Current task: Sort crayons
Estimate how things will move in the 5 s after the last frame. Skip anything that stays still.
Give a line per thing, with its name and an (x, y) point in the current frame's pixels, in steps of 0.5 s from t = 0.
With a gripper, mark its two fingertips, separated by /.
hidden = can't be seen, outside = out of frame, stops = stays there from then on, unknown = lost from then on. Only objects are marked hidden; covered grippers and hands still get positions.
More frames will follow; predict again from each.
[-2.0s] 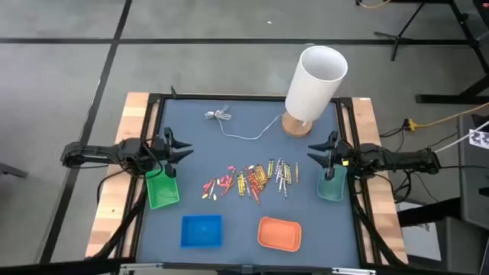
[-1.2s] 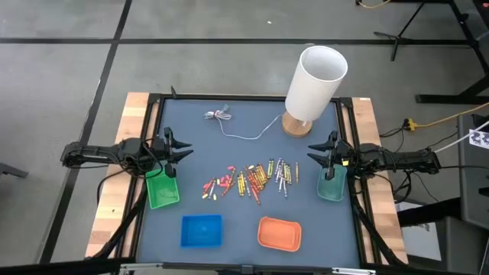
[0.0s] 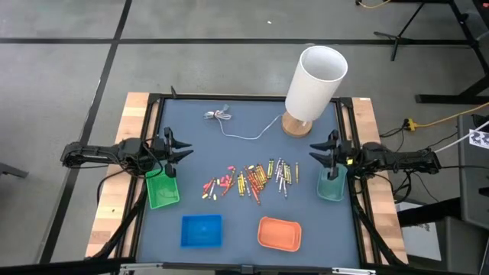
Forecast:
yellow-orange crayon: (297, 173) (297, 173) (297, 173) hidden (297, 173) (297, 173) (299, 174) (300, 175) (300, 175) (304, 170) (314, 170)
robot's right gripper: (310, 153)/(310, 146) (306, 145)/(307, 138) (299, 152)/(303, 147) (295, 164)/(300, 159) (295, 167)/(300, 163) (297, 171)/(301, 167) (296, 174)/(300, 171) (297, 174)/(298, 173) (294, 174)/(294, 173) (302, 166)/(303, 165) (310, 171)/(310, 170)

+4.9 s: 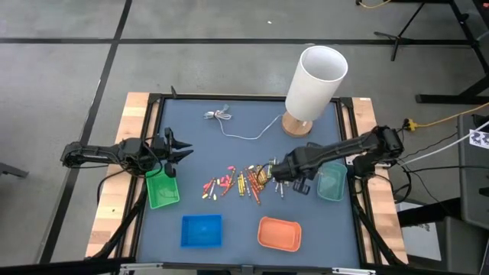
yellow-orange crayon: (314, 170) hidden hidden hidden hidden (333, 189) stops
robot's left gripper: (193, 146)/(193, 151) (193, 146)/(193, 151) (193, 146)/(193, 151) (193, 146)/(193, 151) (195, 148)/(195, 153) (205, 148)/(205, 152) (219, 163)/(220, 167) (214, 177)/(215, 181) stops
robot's right gripper: (310, 170)/(310, 169) (322, 175)/(322, 174) (329, 178)/(329, 178) (324, 181)/(327, 179) (324, 184)/(329, 180) (323, 181)/(329, 178) (319, 177)/(324, 174) (305, 183)/(309, 179) (288, 186)/(291, 181) stops

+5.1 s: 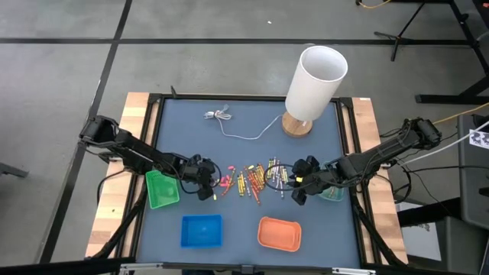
robot's left gripper: (212, 178)/(213, 180) (212, 179)/(212, 179) (208, 180)/(208, 181) (181, 188)/(181, 188) (170, 192)/(170, 193) (172, 188)/(171, 192) (195, 190)/(195, 195) stops
robot's right gripper: (287, 183)/(289, 178) (287, 183)/(289, 178) (287, 183)/(289, 178) (287, 183)/(289, 178) (286, 183)/(289, 178) (286, 183)/(289, 178) (283, 179)/(286, 174) (287, 170)/(292, 167) (288, 172)/(292, 168) stops

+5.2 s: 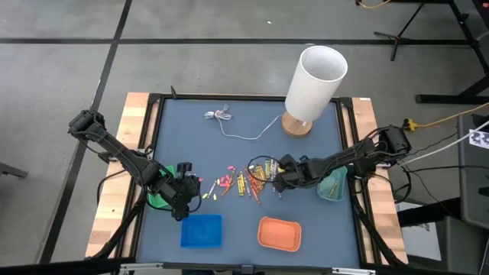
yellow crayon: hidden hidden hidden hidden hidden (267, 217) (276, 234) stops
robot's left gripper: (198, 190)/(198, 195) (198, 190)/(198, 195) (199, 190)/(198, 195) (203, 186)/(203, 191) (205, 186)/(205, 192) (206, 187)/(206, 192) (207, 188)/(207, 193) (213, 188)/(213, 193) (215, 187)/(216, 191) stops
robot's right gripper: (281, 174)/(286, 170) (285, 174)/(290, 171) (287, 174)/(291, 171) (289, 173)/(290, 173) (278, 183)/(278, 183) (272, 217)/(272, 216) (277, 237)/(277, 236) stops

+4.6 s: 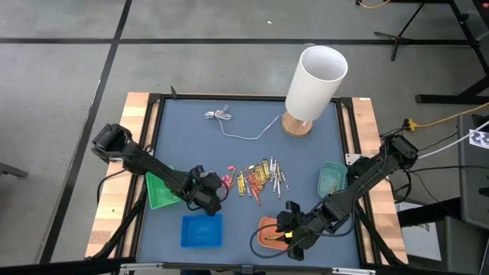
robot's left gripper: (214, 186)/(216, 190) (212, 185)/(214, 189) (211, 186)/(213, 188) (211, 186)/(212, 187) (213, 187)/(213, 187) (213, 200)/(213, 201) (205, 224)/(205, 225) (200, 230)/(200, 231) (203, 227)/(203, 231) stops
robot's right gripper: (276, 239)/(276, 232) (276, 239)/(277, 232) (277, 239)/(277, 231) (277, 239)/(277, 231) (277, 236)/(278, 229) (276, 226)/(277, 219) (274, 214)/(276, 207) (272, 210)/(274, 203) (273, 209)/(275, 202) (281, 186)/(284, 180) (282, 176)/(286, 171)

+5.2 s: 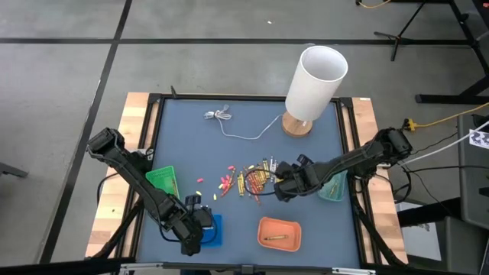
white crayon: hidden hidden hidden hidden hidden hidden hidden (212, 222) (206, 230) (208, 235) (208, 242)
robot's left gripper: (205, 224)/(205, 230) (205, 224)/(205, 229) (206, 223)/(205, 229) (206, 223)/(206, 229) (207, 222)/(206, 228) (207, 222)/(206, 228) (204, 220)/(203, 226) (196, 205)/(195, 211) (194, 201)/(193, 207) stops
robot's right gripper: (285, 178)/(288, 173) (284, 183)/(287, 178) (284, 185)/(287, 181) (286, 184)/(287, 182) (281, 186)/(282, 185) (257, 192)/(257, 191) (234, 201)/(234, 201) (211, 222)/(211, 221) (205, 229)/(204, 228) (205, 228)/(204, 223) (218, 216)/(217, 211)

